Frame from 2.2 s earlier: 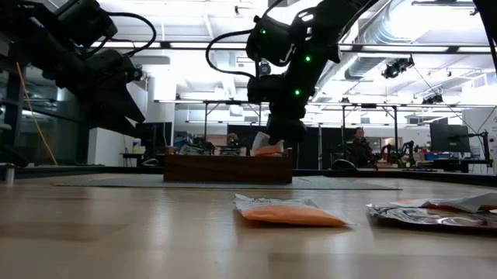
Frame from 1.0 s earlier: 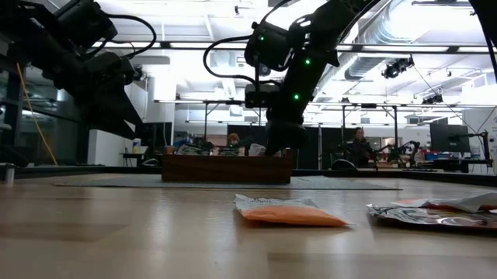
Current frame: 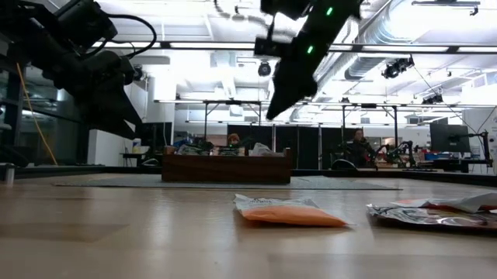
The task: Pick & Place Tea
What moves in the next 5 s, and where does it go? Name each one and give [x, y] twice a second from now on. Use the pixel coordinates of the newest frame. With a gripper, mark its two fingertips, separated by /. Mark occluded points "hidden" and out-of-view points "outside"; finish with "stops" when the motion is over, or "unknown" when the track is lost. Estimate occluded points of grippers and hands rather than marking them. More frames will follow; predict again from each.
orange and white tea packet: [454, 205] [454, 205] [454, 205] [454, 205] [454, 205] [457, 204] [464, 197] [451, 182] [413, 156] [329, 97] [292, 78]
silver foil tea packet: [440, 217] [440, 217] [440, 217] [440, 217] [440, 217] [440, 216] [438, 214] [428, 215] [418, 219] stops
robot's left gripper: [135, 137]/[141, 123] [136, 137]/[142, 122] [136, 137]/[142, 122] [136, 137]/[142, 122] [136, 137]/[141, 122] [136, 137]/[141, 122] [136, 137]/[141, 122] [136, 137]/[141, 122] [150, 122]/[154, 103] [167, 98]/[170, 74] [189, 72]/[188, 38]
robot's right gripper: [268, 120]/[270, 115] [321, 101]/[312, 103] [393, 86]/[372, 90] [471, 116]/[428, 116] outside/[476, 159] outside outside outside [460, 171]/[460, 171] [350, 102]/[350, 102] [312, 78]/[312, 78]

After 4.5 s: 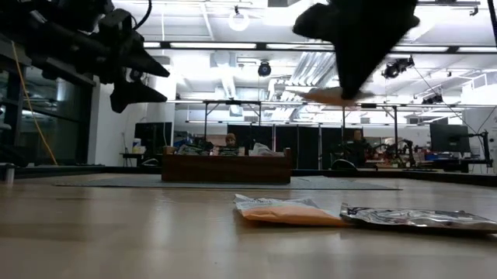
orange and white tea packet: [329, 97] [292, 78] [282, 82] [277, 84] [269, 84] [265, 85] [264, 85] [263, 85] [263, 86] [264, 87] [264, 79]
robot's left gripper: [167, 98]/[170, 74] [189, 72]/[188, 38] [227, 60]/[228, 25] [250, 86]/[256, 51] [254, 99]/[261, 65] [256, 96]/[261, 68] [259, 81]/[260, 78] [259, 80]/[259, 80] [259, 80]/[259, 80] [259, 80]/[259, 80] [254, 89]/[254, 89]
robot's right gripper: [350, 102]/[350, 102] [312, 78]/[312, 78] [308, 87]/[308, 87] [305, 89]/[305, 89] [292, 90]/[292, 90] [291, 91]/[291, 91] [290, 90]/[290, 90] [289, 90]/[289, 90] [292, 90]/[292, 90] [300, 96]/[296, 95] [301, 91]/[301, 87]

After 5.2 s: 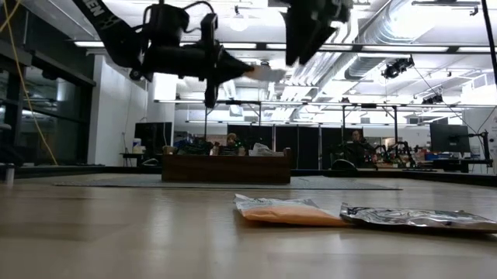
orange and white tea packet: [263, 74] [247, 7] hidden hidden hidden hidden hidden [273, 36] [271, 58] [269, 93] [267, 129]
robot's left gripper: [254, 72]/[254, 72] [237, 8]/[237, 8] outside outside outside outside outside [229, 7]/outside [216, 5]/outside [204, 12]/outside [191, 9]/outside
robot's right gripper: [293, 69]/[304, 67] outside/[283, 6] outside outside outside outside outside [273, 12]/[273, 12] [278, 71]/[278, 71] [273, 110]/[273, 110] [276, 125]/[276, 125]

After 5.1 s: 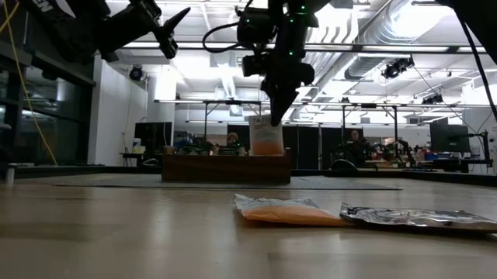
orange and white tea packet: [266, 136] [268, 143] [270, 150] [272, 157] stops
robot's left gripper: [190, 7]/outside [189, 6]/outside [189, 7]/outside [189, 7]/outside [189, 8]/outside [198, 19]/outside [192, 65]/[180, 29] [171, 93]/[164, 55] [229, 115]/[242, 70] [250, 175]/[286, 147] [240, 181]/[286, 141]
robot's right gripper: [275, 126]/[275, 126] [285, 148]/[285, 148] [282, 147]/[282, 147] [281, 149]/[281, 148] [276, 127]/[276, 127] [276, 96]/[274, 102] [316, 109]/[307, 118] [318, 108]/[310, 119] [334, 128]/[321, 139] [337, 133]/[323, 142] [328, 130]/[315, 138]

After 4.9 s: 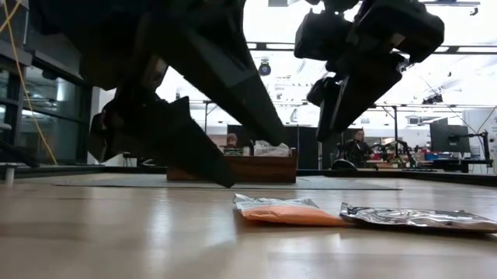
orange and white tea packet: [289, 212] [285, 210] [282, 208] [289, 209] [296, 209] [301, 209] [303, 207] [305, 206] [301, 199] [296, 191] [290, 184]
robot's left gripper: [241, 181]/[287, 141] [248, 170]/[293, 132] [254, 210]/[303, 177] [244, 263]/[292, 245] [240, 268]/[288, 254] [240, 268]/[287, 256] [240, 268]/[287, 255] [248, 262]/[294, 249] [247, 264]/[294, 252] [234, 215]/[272, 201] [178, 141]/[203, 136]
robot's right gripper: [334, 132]/[320, 141] [324, 128]/[312, 137] [327, 128]/[315, 138] [329, 92]/[321, 120] [328, 129]/[334, 161] [334, 131]/[342, 165] [328, 164]/[339, 200] [302, 187]/[317, 224] [298, 201]/[302, 211] [298, 208]/[298, 208] [295, 174]/[295, 174]

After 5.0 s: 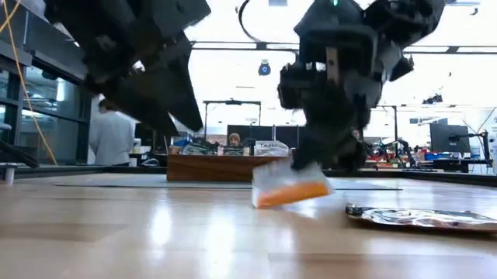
orange and white tea packet: [290, 184] [284, 105] [266, 100] [269, 125] [272, 145] [272, 149] stops
robot's left gripper: [178, 141]/[203, 136] [150, 131]/[166, 117] [172, 111]/[170, 82] [187, 68]/[176, 34] [186, 70]/[176, 36] [185, 73]/[175, 40] [184, 73]/[173, 39] [185, 72]/[173, 39] [184, 73]/[173, 40] [184, 93]/[176, 61] [198, 108]/[191, 73]
robot's right gripper: [295, 174]/[295, 174] [291, 96]/[291, 96] [272, 88]/[272, 88] [274, 119]/[274, 119] [272, 130]/[272, 130] [274, 142]/[274, 142] [275, 143]/[275, 142] [275, 145]/[275, 140] [275, 123]/[276, 121] [312, 102]/[311, 109] [341, 103]/[340, 104]

